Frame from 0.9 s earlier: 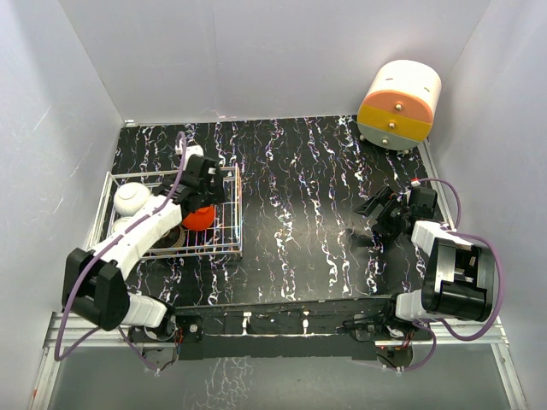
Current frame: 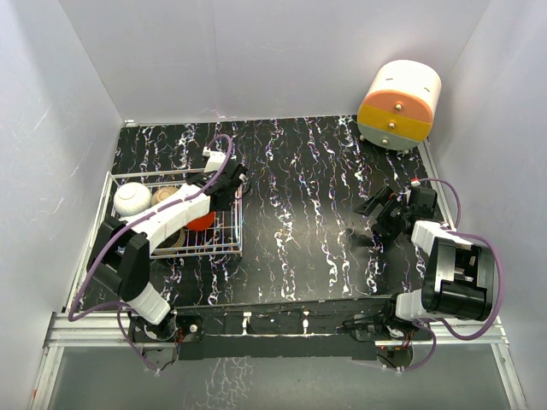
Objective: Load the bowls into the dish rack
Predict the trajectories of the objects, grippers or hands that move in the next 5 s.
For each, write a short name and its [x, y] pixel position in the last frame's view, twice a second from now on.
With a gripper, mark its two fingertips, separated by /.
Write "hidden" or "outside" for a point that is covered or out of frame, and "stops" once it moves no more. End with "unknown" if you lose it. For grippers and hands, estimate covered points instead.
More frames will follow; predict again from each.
robot's left gripper: [189, 202]/[214, 203] [191, 201]/[207, 202] [192, 200]/[206, 201] [195, 196]/[202, 196] [190, 195]/[205, 195] [188, 206]/[211, 207] [191, 206]/[209, 207] [192, 205]/[207, 206] [194, 197]/[197, 197] [179, 197]/[206, 195] [145, 174]/[184, 162]
robot's right gripper: [355, 210]/[372, 226] [355, 210]/[372, 226] [355, 209]/[372, 226] [355, 210]/[372, 226] [355, 210]/[372, 226] [355, 210]/[372, 226] [355, 210]/[372, 226] [355, 210]/[372, 226] [355, 210]/[372, 226] [354, 213]/[371, 229] [298, 188]/[320, 191]

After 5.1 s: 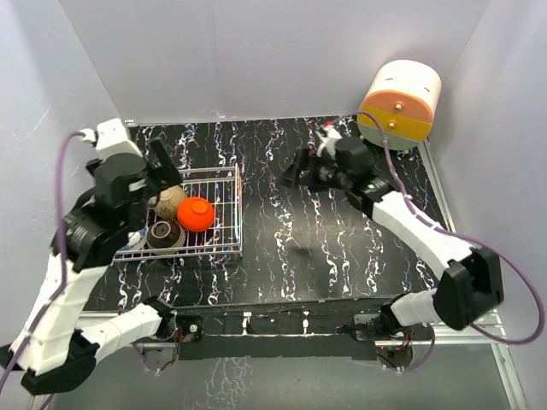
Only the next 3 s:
robot's left gripper: [132, 173]/[171, 159] [112, 181]/[152, 166] [107, 189]/[147, 174] [103, 193]/[143, 179] stops
robot's right gripper: [274, 181]/[296, 182] [204, 201]/[229, 194] [187, 209]/[213, 200] [189, 211]/[214, 203] [194, 209]/[208, 204] [200, 203]/[204, 201] [202, 206]/[210, 203]

